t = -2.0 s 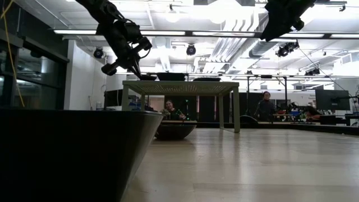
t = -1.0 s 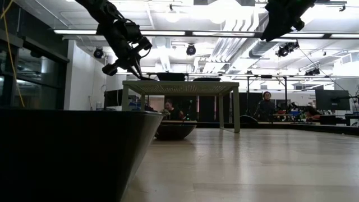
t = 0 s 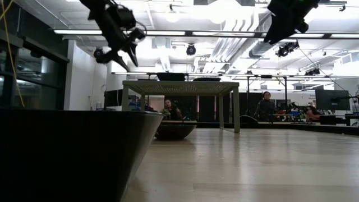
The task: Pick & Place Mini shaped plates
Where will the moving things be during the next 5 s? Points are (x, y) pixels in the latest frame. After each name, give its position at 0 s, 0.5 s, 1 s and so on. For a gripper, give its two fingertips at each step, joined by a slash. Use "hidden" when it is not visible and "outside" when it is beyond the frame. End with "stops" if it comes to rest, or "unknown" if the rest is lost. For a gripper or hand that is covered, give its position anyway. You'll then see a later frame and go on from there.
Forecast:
robot's left gripper: (129, 70)/(136, 65) (132, 48)/(138, 43) (129, 51)/(135, 45) (121, 35)/(124, 26) (120, 31)/(123, 21) stops
robot's right gripper: (264, 42)/(269, 44) (280, 49)/(285, 53) (316, 44)/(321, 51) (323, 62)/(328, 74) outside outside outside outside outside outside outside

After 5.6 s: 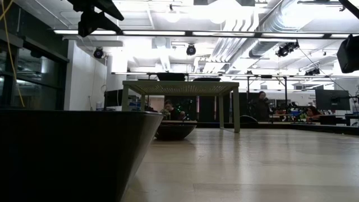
black mini square plate: hidden hidden hidden hidden (324, 84) (279, 50) (238, 23) (199, 29) (167, 12) stops
robot's left gripper: (120, 31)/(123, 21) (120, 31)/(123, 21) (120, 31)/(123, 21) (121, 30)/(124, 20) (122, 28)/(125, 17) (126, 23)/(129, 12) (127, 22)/(129, 11) (131, 20)/(135, 11) (145, 13)/(149, 7) (155, 16)/(161, 11) (154, 15)/(161, 10)
robot's right gripper: outside outside outside outside (326, 90)/(326, 90) (280, 54)/(280, 54) (242, 26)/(242, 26) (205, 29)/(205, 29) (174, 9)/(174, 9) (173, 5)/(173, 5) (173, 4)/(173, 4)

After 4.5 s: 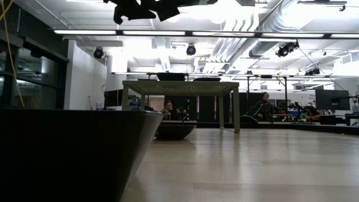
black mini square plate: (167, 10) (166, 11) (166, 11) (166, 12) (166, 12) (166, 14) (165, 12) (154, 13) (138, 30) (139, 59) (145, 71)
robot's left gripper: (155, 16)/(161, 11) (154, 15)/(161, 10) (155, 15)/(161, 10) (157, 13)/(160, 11) (158, 12)/(158, 12) (158, 13)/(158, 13) (156, 14)/(156, 14) (146, 16)/(146, 16) (130, 30)/(130, 30) (130, 58)/(130, 58) (135, 69)/(135, 69)
robot's right gripper: (173, 5)/(173, 5) (173, 4)/(173, 4) (171, 5)/(171, 5) (172, 5)/(172, 5) (172, 5)/(172, 5) (166, 5)/(169, 5) outside outside (241, 4)/(247, 7) (259, 18)/(264, 20) (266, 33)/(270, 37)

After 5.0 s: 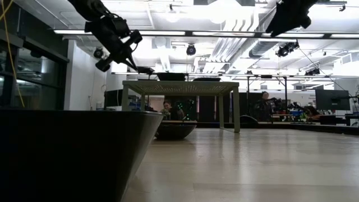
black mini square plate: (145, 71) (148, 74) (141, 71) (140, 71) (146, 76) (148, 78) stops
robot's left gripper: (135, 69)/(135, 69) (138, 72)/(138, 72) (134, 70)/(134, 70) (131, 70)/(131, 70) (137, 73)/(137, 73) (140, 75)/(140, 75) (141, 76)/(141, 75) (141, 76)/(142, 75) (139, 78)/(140, 78) (135, 79)/(143, 74) (128, 71)/(136, 67)
robot's right gripper: (266, 33)/(270, 37) (266, 41)/(269, 44) stops

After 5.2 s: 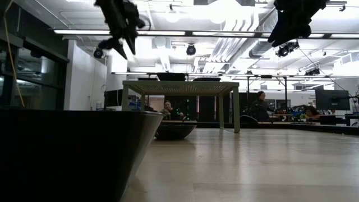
robot's left gripper: (126, 58)/(134, 54) (129, 24)/(135, 18) (127, 1)/outside outside outside outside stops
robot's right gripper: (268, 42)/(272, 46) (281, 33)/(283, 42) outside/(302, 17) outside outside outside outside outside outside outside outside

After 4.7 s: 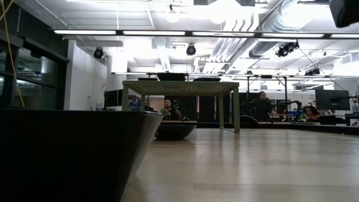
small black bowl: hidden hidden (285, 19) (243, 3) (194, 12) (185, 28) (181, 42) (177, 55) (173, 69) stops
robot's left gripper: outside outside outside outside outside (153, 6)/outside (131, 21)/(131, 7) (125, 24)/(125, 11) (123, 30)/(124, 17) stops
robot's right gripper: outside outside (272, 11)/(272, 11) outside (211, 15)/(211, 15) (198, 30)/(198, 30) (189, 48)/(189, 48) (185, 64)/(185, 64) (186, 68)/(186, 68) stops

